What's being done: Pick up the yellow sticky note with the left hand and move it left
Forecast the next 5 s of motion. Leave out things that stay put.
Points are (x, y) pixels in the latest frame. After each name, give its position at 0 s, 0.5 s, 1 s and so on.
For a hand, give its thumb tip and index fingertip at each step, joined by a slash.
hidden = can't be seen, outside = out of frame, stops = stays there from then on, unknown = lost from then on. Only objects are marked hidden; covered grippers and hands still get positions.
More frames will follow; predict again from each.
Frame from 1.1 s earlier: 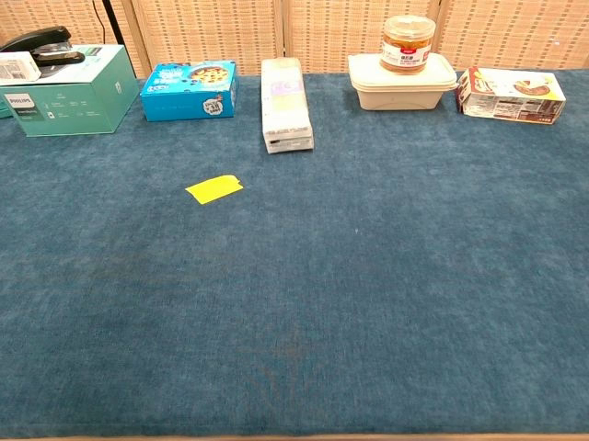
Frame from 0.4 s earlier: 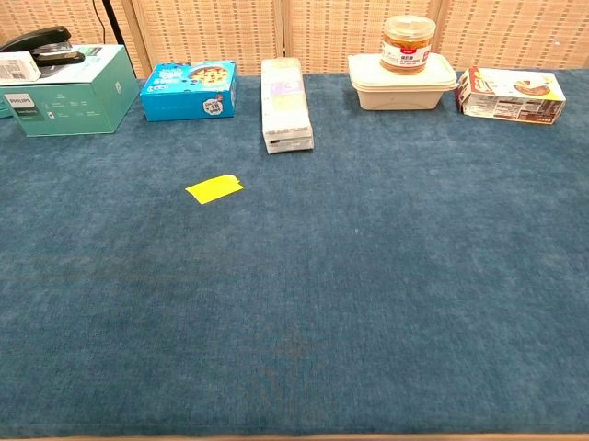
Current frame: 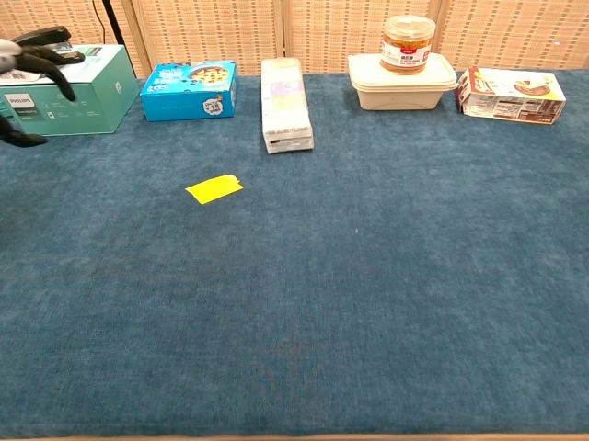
left robot hand: (45, 141)/(73, 98) (144, 160)/(162, 132) (201, 175)/(215, 152) (212, 185)/(224, 166) (217, 191)/(229, 173) (219, 192)/(230, 175) (221, 187)/(230, 176) (224, 183)/(231, 178) (225, 182)/(231, 179) (226, 182)/(231, 180) (216, 177)/(220, 175)

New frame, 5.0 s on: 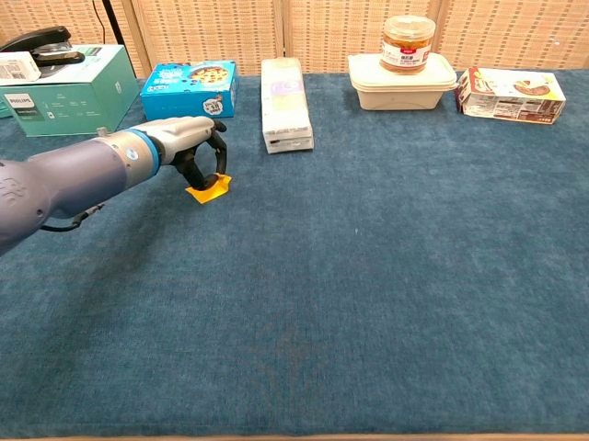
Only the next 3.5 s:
yellow sticky note: (211, 188) (189, 189) (145, 190) (159, 162) (193, 163) (179, 134) (142, 115) hidden
left robot hand: (216, 177)/(220, 175) (176, 180)/(180, 178) (128, 178)/(133, 175) (143, 149)/(149, 147) (163, 182)/(182, 157) (132, 214)/(170, 139) (90, 215)/(133, 123) outside

